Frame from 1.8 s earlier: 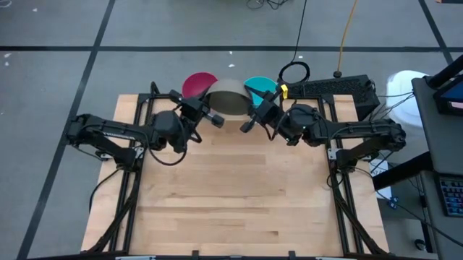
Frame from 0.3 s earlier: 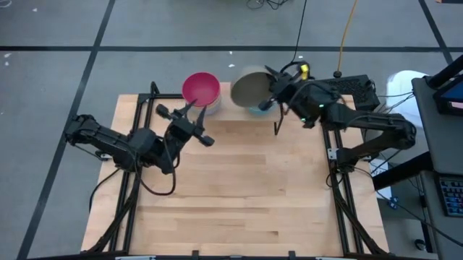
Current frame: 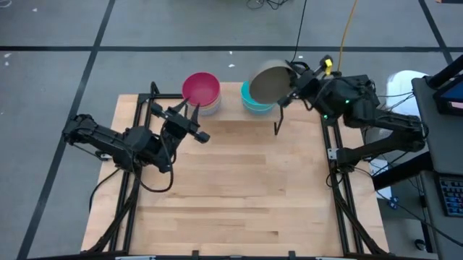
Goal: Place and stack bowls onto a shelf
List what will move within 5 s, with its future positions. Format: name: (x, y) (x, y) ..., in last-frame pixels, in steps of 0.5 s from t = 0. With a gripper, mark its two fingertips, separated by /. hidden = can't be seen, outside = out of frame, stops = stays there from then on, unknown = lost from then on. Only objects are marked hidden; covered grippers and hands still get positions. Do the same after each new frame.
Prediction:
gray bowl: (271, 82) (279, 69) (264, 66) (267, 73) (267, 81) (264, 87) stops
robot's left gripper: (191, 97)/(200, 103) (182, 93)/(192, 99) (179, 92)/(189, 97) stops
robot's right gripper: (285, 61)/(285, 61) (295, 46)/(295, 46) (277, 43)/(277, 43) (274, 56)/(274, 56) (268, 66)/(268, 66) (265, 74)/(265, 74) (263, 76)/(264, 72) (259, 72)/(261, 64) (261, 61)/(261, 60) (261, 63)/(261, 63) (261, 64)/(261, 64)

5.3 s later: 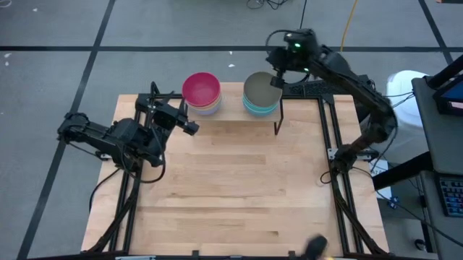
robot's left gripper: (175, 90)/(185, 95) (150, 80)/(160, 85) (131, 79)/(139, 85) (126, 76)/(126, 77) (124, 79)/(124, 79) (139, 135)/(139, 136) (137, 146)/(136, 147) (141, 152)/(140, 154) (146, 158)/(146, 160) stops
robot's right gripper: (266, 59)/(266, 59) (299, 72)/(299, 72) (343, 80)/(343, 80) (370, 92)/(370, 92) (392, 103)/(392, 103) (377, 114)/(377, 114) (368, 132)/(368, 132) (366, 141)/(366, 141) (336, 135)/(336, 135) (310, 130)/(310, 130) (299, 131)/(299, 131)

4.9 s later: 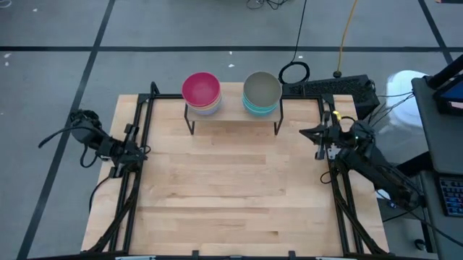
robot's left gripper: (149, 160)/(148, 161) (148, 160)/(148, 161) (156, 167)/(155, 169) (165, 178)/(165, 179) (167, 186)/(167, 187) (168, 186)/(168, 188) (166, 192)/(165, 193) stops
robot's right gripper: (300, 130)/(300, 130) (295, 133)/(295, 133) (296, 131)/(296, 131) (296, 132)/(296, 132) (294, 134)/(294, 134) stops

